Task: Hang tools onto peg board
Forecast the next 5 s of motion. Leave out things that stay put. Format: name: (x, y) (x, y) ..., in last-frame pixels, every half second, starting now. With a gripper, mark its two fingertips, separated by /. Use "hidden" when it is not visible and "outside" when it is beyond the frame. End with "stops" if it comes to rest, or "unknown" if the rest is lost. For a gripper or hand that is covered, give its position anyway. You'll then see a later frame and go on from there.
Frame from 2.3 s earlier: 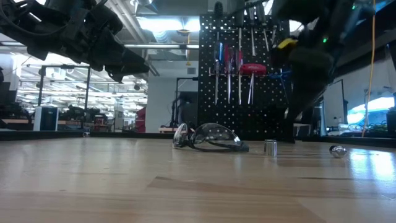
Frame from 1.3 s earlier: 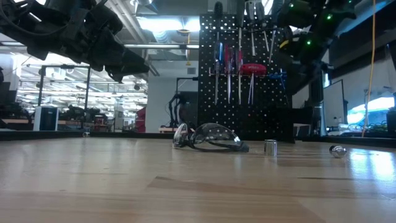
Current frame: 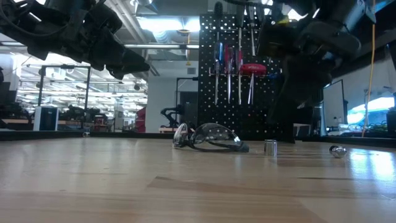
chrome socket: (270, 147) (270, 147) (270, 147) (267, 129) (265, 83) hidden hidden hidden hidden hidden hidden
robot's right gripper: (274, 114)/(270, 118) (264, 129)/(261, 132) (269, 146)/(266, 147) (263, 143)/(262, 144) (264, 78)/(264, 80) (285, 66)/(287, 66) (292, 90)/(296, 89) (288, 89)/(294, 88) (297, 57)/(297, 67) (354, 54)/(346, 68) (339, 80)/(331, 86)

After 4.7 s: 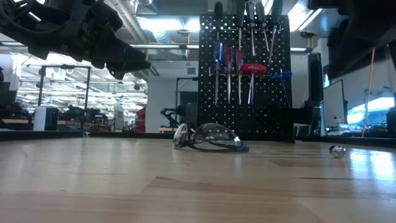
chrome socket: (337, 151) (337, 151) (337, 151) (337, 151) (337, 151) (335, 151) (332, 152) (308, 103) (290, 81) hidden hidden
robot's left gripper: (150, 66)/(145, 59) (148, 70)/(144, 63) (148, 70)/(144, 63) (148, 70)/(144, 63) (148, 70)/(144, 63) (148, 70)/(144, 63) (148, 70)/(144, 63) (148, 70)/(144, 63) (148, 70)/(144, 63) (148, 70)/(144, 63) (140, 82)/(141, 79)
robot's right gripper: (341, 58)/(335, 69) (340, 95)/(332, 100) (350, 135)/(332, 131) (352, 153)/(332, 144) (348, 158)/(330, 149) (353, 162)/(343, 157) (345, 159)/(339, 156) (315, 102)/(314, 102) (296, 81)/(299, 80) (296, 89)/(303, 86) (291, 83)/(298, 82)

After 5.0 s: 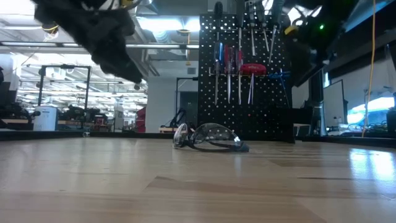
chrome socket: (86, 134) (86, 134) (86, 134) (86, 134) (86, 134) (86, 134) (86, 134) (87, 134) (88, 134) (92, 135) (97, 135)
robot's left gripper: (140, 82)/(141, 79) (111, 81)/(117, 83) (95, 100)/(101, 104) (92, 119)/(97, 123) (94, 122)/(98, 127) (86, 124)/(87, 127) (87, 130)/(87, 130) (85, 130)/(85, 130) (91, 132)/(91, 132) (99, 126)/(99, 126) (103, 123)/(107, 125)
robot's right gripper: (291, 83)/(298, 82) (269, 37)/(276, 45) (267, 44)/(275, 51) (265, 48)/(273, 52) (265, 47)/(274, 49) (262, 53)/(271, 54) (262, 55)/(270, 56) (263, 58)/(271, 58) stops

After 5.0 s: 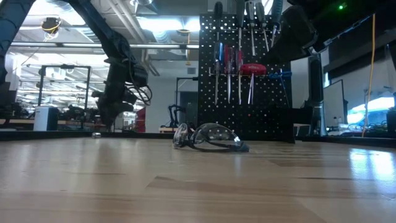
chrome socket: (97, 135) (97, 135) (97, 135) (108, 118) hidden hidden hidden hidden (163, 14) stops
robot's left gripper: (103, 123)/(107, 125) (95, 133)/(100, 136) (95, 136)/(98, 137) (102, 126)/(104, 127) (136, 71)/(138, 70) (168, 11)/(167, 7) outside outside outside outside outside
robot's right gripper: (263, 59)/(270, 60) (263, 59)/(270, 60) (263, 59)/(270, 60) (263, 61)/(270, 62) (251, 43)/(257, 49) outside outside outside outside stops

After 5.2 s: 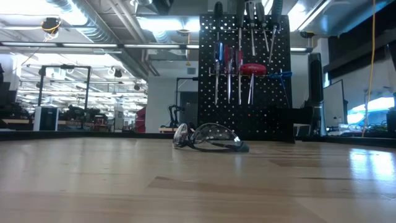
robot's left gripper: outside outside outside outside (140, 67)/(136, 59) (142, 72)/(137, 64) (140, 71)/(135, 62) (138, 72)/(134, 63) (139, 71)/(134, 62) (136, 74)/(132, 65) (136, 72)/(131, 63)
robot's right gripper: outside outside outside (246, 29)/(250, 27) (280, 70)/(286, 70) (284, 90)/(292, 89) (281, 91)/(292, 90) (290, 73)/(295, 75) (356, 103)/(347, 101) outside/(395, 108) outside

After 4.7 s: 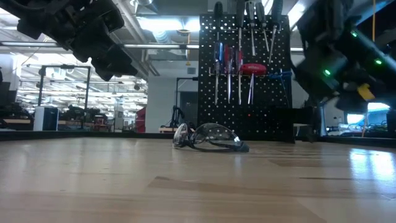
robot's right gripper: outside outside outside outside outside outside outside (395, 129)/(387, 129) (305, 78)/(306, 77) (292, 84)/(296, 83) (283, 92)/(293, 93)

